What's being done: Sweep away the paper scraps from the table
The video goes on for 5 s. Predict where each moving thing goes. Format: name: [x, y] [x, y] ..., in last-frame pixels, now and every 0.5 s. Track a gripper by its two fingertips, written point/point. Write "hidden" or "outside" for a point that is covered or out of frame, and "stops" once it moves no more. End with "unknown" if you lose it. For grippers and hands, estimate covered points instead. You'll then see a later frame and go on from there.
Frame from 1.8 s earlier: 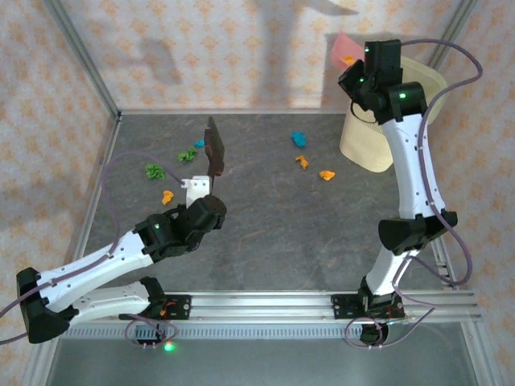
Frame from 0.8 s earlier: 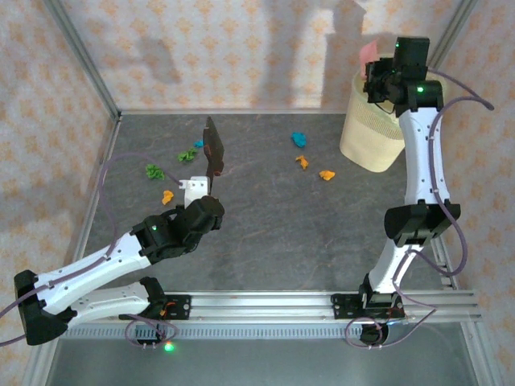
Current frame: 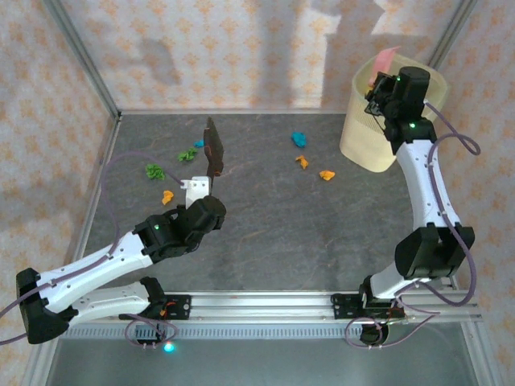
brown hand brush: [213, 154] [213, 154] [207, 155] [180, 148] [179, 149] [230, 152] [291, 151] [317, 147] [319, 157] [319, 169] [315, 187]
pink dustpan: [383, 66] [394, 56] [327, 56] [306, 156] [317, 211] [318, 216] [326, 215] [330, 214] [332, 212] stops
robot's left gripper: [204, 200]/[212, 200] [204, 200]/[212, 200] [199, 201]/[208, 200] [182, 199]/[190, 198] [183, 199]/[191, 198] [225, 194]/[233, 193] [280, 186]/[287, 185] [304, 170]/[311, 168] [311, 179]/[318, 176] [310, 193]/[316, 190] [305, 212]/[310, 208]
robot's right gripper: [376, 78]/[373, 83] [387, 70]/[384, 75] [325, 90]/[328, 94] [314, 179]/[320, 180] [329, 226]/[334, 227] [327, 235]/[333, 235] [332, 233]/[337, 234] [334, 231]/[339, 232] [335, 230]/[340, 231] [334, 229]/[339, 231] [332, 227]/[337, 228]

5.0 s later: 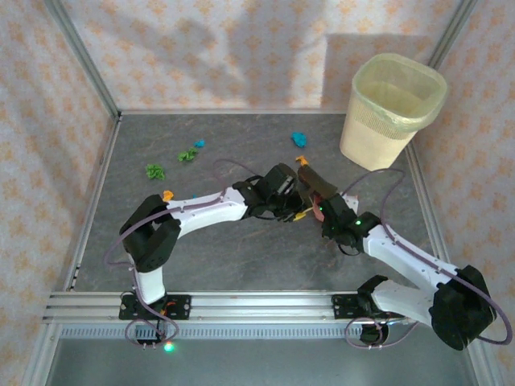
brown hand brush: [315, 187] [313, 192] [310, 175] [313, 165] [321, 161] [329, 157] [332, 161] [332, 177] [332, 159] [334, 162] [338, 172]
orange paper scrap: hidden [322, 185] [321, 186] [323, 186] [328, 187] [333, 187] [335, 186] [343, 188] [344, 188] hidden hidden
robot's left gripper: [305, 212]/[310, 207] [302, 217]/[308, 213] [297, 182]/[304, 180] [294, 192]/[302, 193] [299, 202]/[306, 204] [313, 177]/[320, 179] [311, 185]/[318, 188] [307, 200]/[314, 202] [303, 190]/[311, 193] [319, 182]/[326, 184] [317, 193]/[324, 195]

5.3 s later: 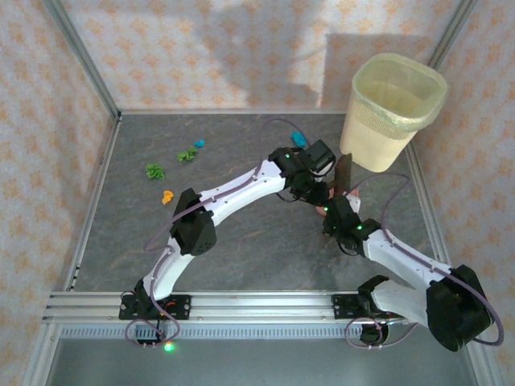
brown hand brush: [340, 178] [327, 172] [282, 131] [287, 120] [295, 129] [299, 142] [306, 154] [306, 156] [280, 146] [248, 165] [240, 178]
pink dustpan: [336, 203] [331, 201] [314, 194] [305, 186] [310, 184] [316, 184] [316, 184] [316, 184] [316, 185] [318, 185] [323, 179]
orange paper scrap: hidden hidden hidden hidden hidden [323, 178] [324, 178] [327, 178] [328, 179] [330, 179] [336, 174]
orange paper scrap: hidden hidden [302, 162] [302, 162] [303, 162] [304, 162] [311, 173] [314, 185] [311, 191] [312, 192] [316, 186]
robot's left gripper: [315, 199]/[321, 201] [304, 200]/[311, 202] [261, 158]/[269, 158] [278, 144]/[286, 144] [284, 158]/[291, 158] [286, 168]/[293, 168] [290, 178]/[298, 179] [290, 190]/[297, 192] [267, 178]/[275, 178] [231, 215]/[239, 215] [226, 221]/[234, 222]
robot's right gripper: [333, 222]/[338, 223] [330, 219]/[334, 220] [320, 215]/[324, 216] [309, 202]/[313, 203] [317, 202]/[322, 203] [319, 204]/[323, 204] [319, 204]/[323, 205] [319, 204]/[323, 205] [320, 205]/[324, 206] [321, 206]/[325, 207] [326, 202]/[330, 203]

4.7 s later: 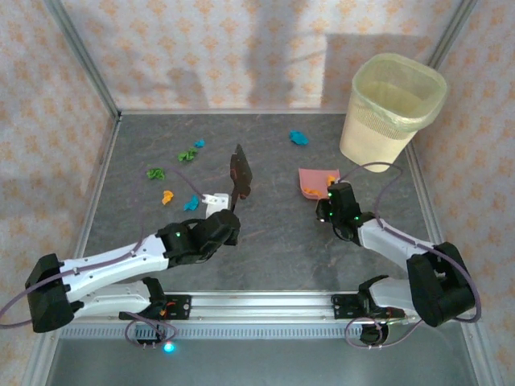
brown hand brush: [240, 178] [241, 179] [242, 181] [242, 181] [242, 180] [243, 181] [243, 182] [243, 182] [232, 175] [215, 170] [221, 156]
pink dustpan: [319, 185] [325, 175] [329, 140] [355, 94] [384, 61] [391, 65] [394, 69] [397, 55] [329, 103] [306, 165] [313, 179]
orange paper scrap: [331, 179] [339, 170] [338, 145] hidden hidden hidden hidden hidden hidden hidden hidden
orange paper scrap: [313, 191] [318, 183] [320, 148] [345, 101] [378, 66] [391, 64] hidden hidden hidden hidden hidden
robot's left gripper: [227, 220]/[234, 220] [226, 222]/[234, 222] [228, 223]/[236, 224] [227, 223]/[234, 224] [227, 223]/[234, 224] [227, 224]/[234, 225] [227, 224]/[235, 225] [227, 224]/[235, 225] [221, 220]/[229, 221] [207, 218]/[214, 217] [213, 209]/[221, 208]
robot's right gripper: [322, 205]/[326, 206] [327, 199]/[331, 199] [330, 172]/[336, 173] [338, 116]/[344, 118] [378, 88]/[380, 94] [384, 85]/[384, 91] [387, 84]/[385, 90] [392, 76]/[390, 82] [330, 113]/[334, 116] [311, 200]/[316, 200] [317, 205]/[322, 205]

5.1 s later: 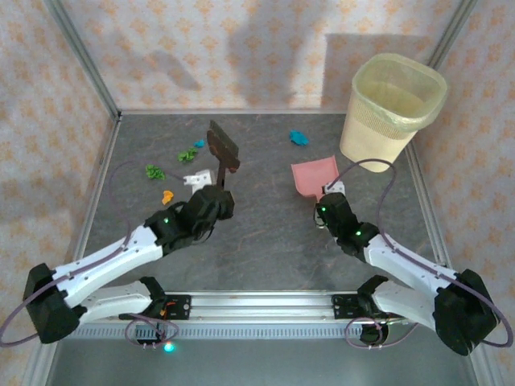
brown hand brush: [223, 153] [265, 124] [293, 113] [299, 121] [296, 128] [292, 134] [290, 142] [296, 154] [297, 160] [282, 155] [272, 152]
pink dustpan: [315, 179] [311, 189] [311, 189] [311, 188] [310, 188] [309, 188] [308, 187] [307, 186] [306, 185] stops
blue paper scrap: [299, 138] [299, 138] [299, 138] hidden hidden hidden [295, 149] [292, 158] [289, 163] stops
robot's left gripper: [221, 197]/[228, 196] [266, 156]/[271, 152] [300, 132]/[303, 126] [306, 135]/[309, 129] [304, 140]/[307, 134] [299, 148]/[302, 142] [296, 156]/[298, 150] [294, 170]/[297, 164] [299, 185]/[302, 179] [283, 172]/[286, 166] [274, 168]/[276, 162]
robot's right gripper: [321, 205]/[326, 204] [318, 212]/[323, 211] [317, 212]/[322, 211] [317, 211]/[322, 211] [317, 208]/[322, 207] [317, 207]/[322, 206] [313, 208]/[318, 207] [313, 206]/[318, 206] [311, 205]/[316, 205] stops

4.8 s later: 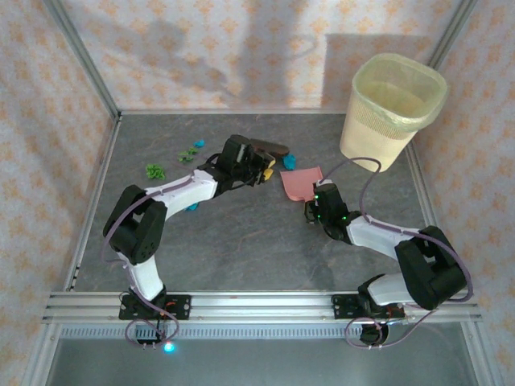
brown hand brush: [269, 151] [277, 153] [287, 165] [282, 160] [277, 155] [275, 155] [279, 165] [270, 161] [231, 149] [190, 159] [191, 169]
pink dustpan: [303, 185] [303, 185] [303, 185] [302, 185] [300, 186] [298, 186] [299, 184] [299, 183] [294, 181] [296, 165] [323, 119]
blue paper scrap: [289, 162] [290, 163] hidden [287, 166] [289, 165] [291, 166] [291, 176] [289, 183] [285, 182] [289, 167] [323, 125]
robot's left gripper: [271, 169]/[273, 163] [278, 170]/[280, 164] [289, 188]/[293, 183] [283, 183]/[286, 177] [267, 170]/[271, 163] [274, 172]/[277, 166] [278, 185]/[282, 180] [271, 187]/[275, 181] [233, 173]/[237, 167] [193, 214]/[198, 211] [192, 216]/[198, 214]
robot's right gripper: [309, 206]/[314, 206] [309, 206]/[314, 206] [309, 206]/[314, 206] [309, 205]/[313, 205] [309, 207]/[313, 207] [307, 203]/[312, 204] [307, 201]/[311, 201] [310, 206]/[314, 206] [301, 205]/[305, 204] [305, 198]/[310, 198] [320, 140]/[325, 142]

